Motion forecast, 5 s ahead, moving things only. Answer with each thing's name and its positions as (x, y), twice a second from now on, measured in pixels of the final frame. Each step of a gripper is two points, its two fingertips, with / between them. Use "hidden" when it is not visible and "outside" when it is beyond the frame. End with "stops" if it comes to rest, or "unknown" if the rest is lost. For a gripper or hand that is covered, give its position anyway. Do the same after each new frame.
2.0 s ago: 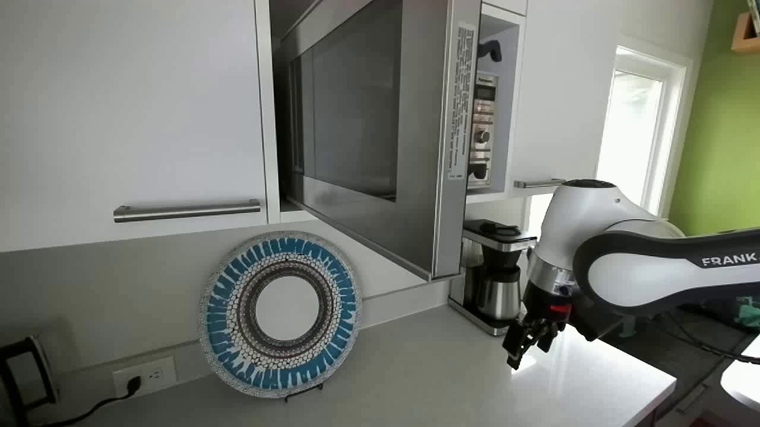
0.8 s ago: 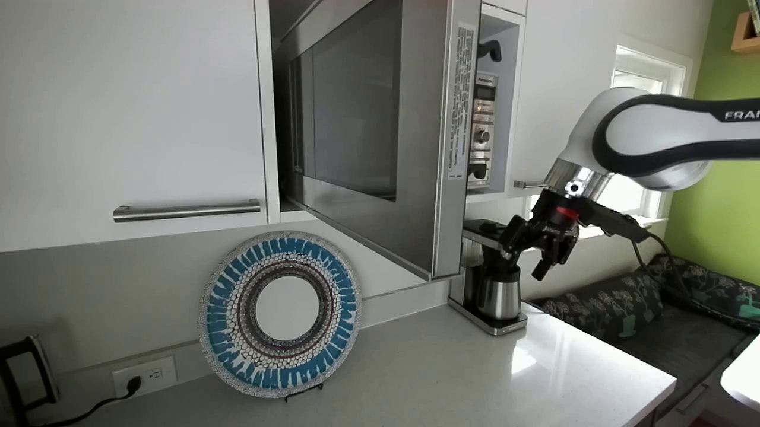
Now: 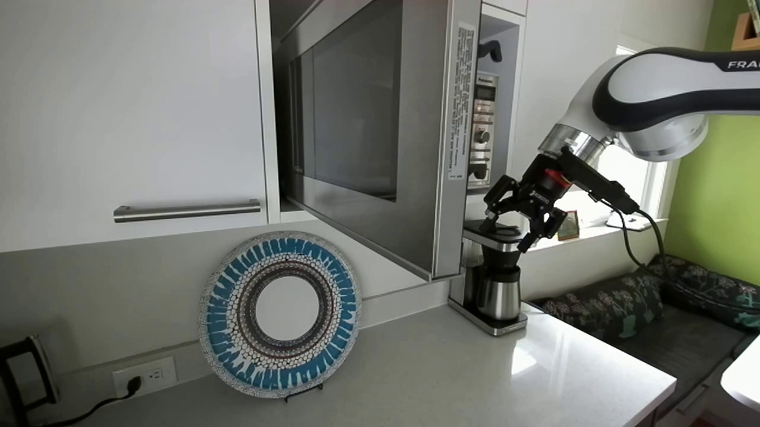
gripper: (519, 250)/(485, 233) (491, 208)/(465, 177) (463, 164)/(446, 122) (439, 163)/(422, 116) (438, 163)/(421, 117) (423, 174)/(405, 133) (424, 171)/(407, 134) (417, 168)/(402, 131) (406, 170)/(392, 135) stops

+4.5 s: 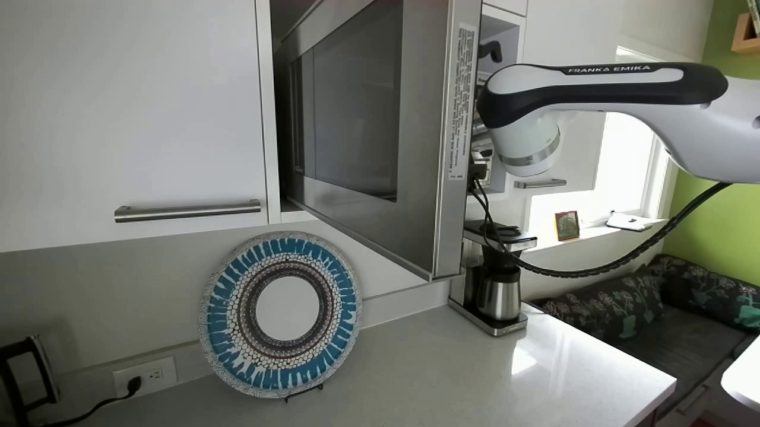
gripper: (402, 168)/(388, 133) (403, 166)/(389, 130) (402, 162)/(389, 126) (399, 166)/(387, 132) (390, 159)/(384, 143) (391, 165)/(383, 142) (385, 159)/(383, 154) (384, 158)/(384, 157) (387, 153)/(387, 153) (395, 154)/(395, 154) (402, 165)/(402, 165)

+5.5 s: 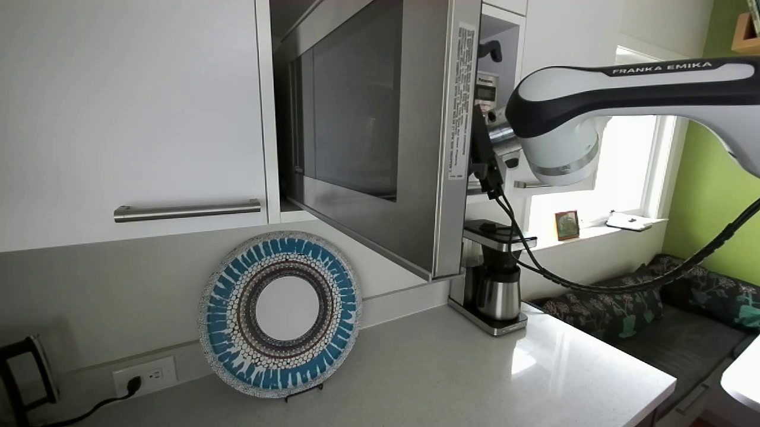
gripper: (409, 167)/(408, 162) (417, 174)/(407, 147) (417, 182)/(404, 144) (411, 178)/(401, 146) (406, 162)/(403, 152) (405, 163)/(403, 157) (405, 161)/(405, 160) (405, 158)/(405, 158) (405, 155)/(405, 154) (410, 151)/(410, 151) (413, 159)/(413, 158)

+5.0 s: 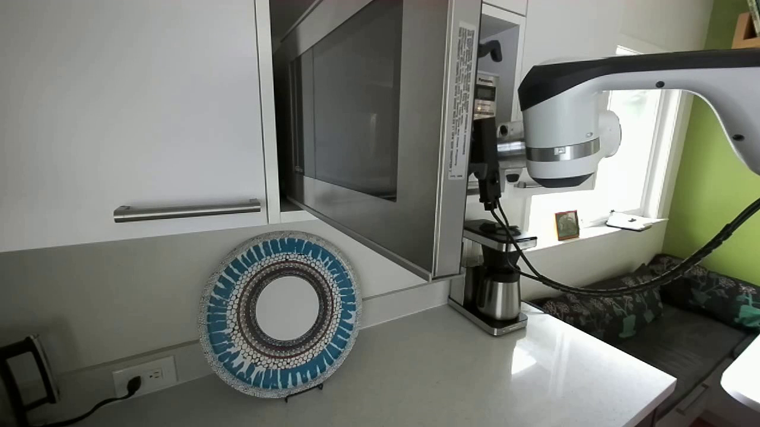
gripper: (413, 159)/(413, 158) (419, 171)/(419, 171) (422, 175)/(420, 164) (427, 182)/(420, 150) (421, 176)/(415, 141) (412, 167)/(409, 154) (411, 162)/(410, 162) (410, 163)/(410, 163) (412, 156)/(412, 155) (420, 145)/(420, 145) (432, 144)/(432, 144)

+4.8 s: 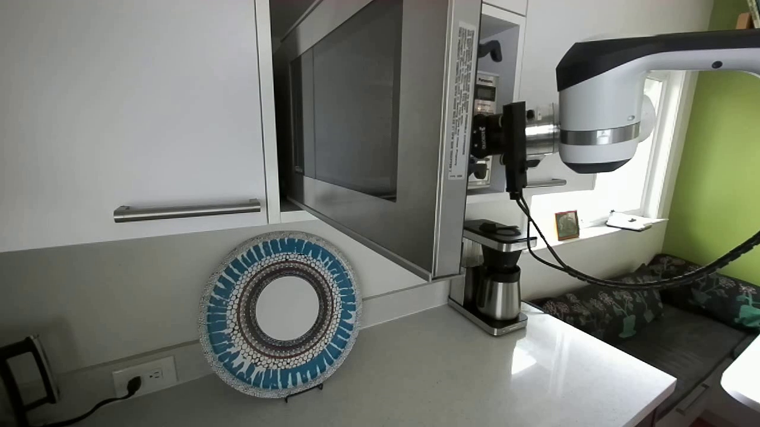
white paper plate: hidden hidden hidden (432, 157) (432, 157) (433, 157) (443, 160) (461, 182) (474, 219) (482, 262) (491, 304)
speckled paper cup: hidden hidden hidden hidden hidden hidden hidden (460, 148) (465, 178) (472, 222) (480, 266)
gripper: (427, 144)/(427, 143) (441, 145)/(441, 145) (457, 152)/(457, 152) (462, 159)/(462, 158) (462, 159)/(462, 158) (463, 159)/(463, 159) (472, 159)/(472, 159) (489, 181)/(489, 181) (507, 210)/(507, 209) (514, 246)/(514, 246) (515, 283)/(515, 282)

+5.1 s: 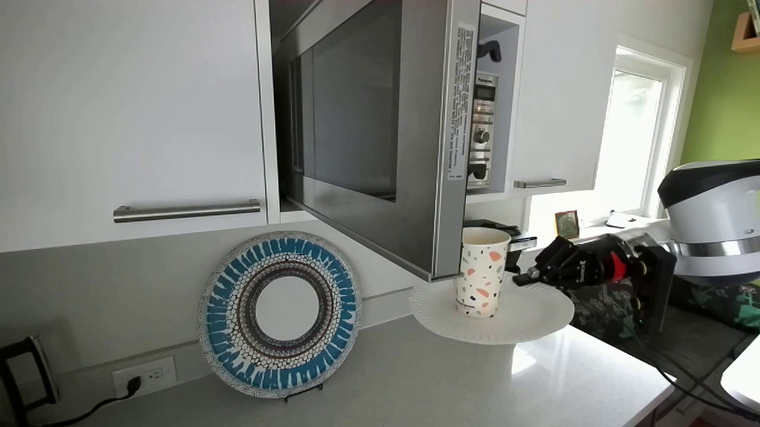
white paper plate: (492, 310) (493, 315) (494, 320) (503, 345) (505, 369) (505, 397) (505, 422) stops
speckled paper cup: (481, 272) (482, 278) (483, 284) (492, 309) (494, 334) (493, 362) (492, 387) (490, 410) (488, 422) (490, 425) (493, 426)
gripper: (516, 287)/(516, 286) (517, 288)/(517, 288) (516, 297)/(516, 296) (520, 323)/(520, 323) (521, 342)/(521, 342) (520, 365)/(520, 365) (519, 387)/(519, 386) (519, 407)/(519, 407) (518, 417)/(518, 416) (518, 417)/(518, 416) outside

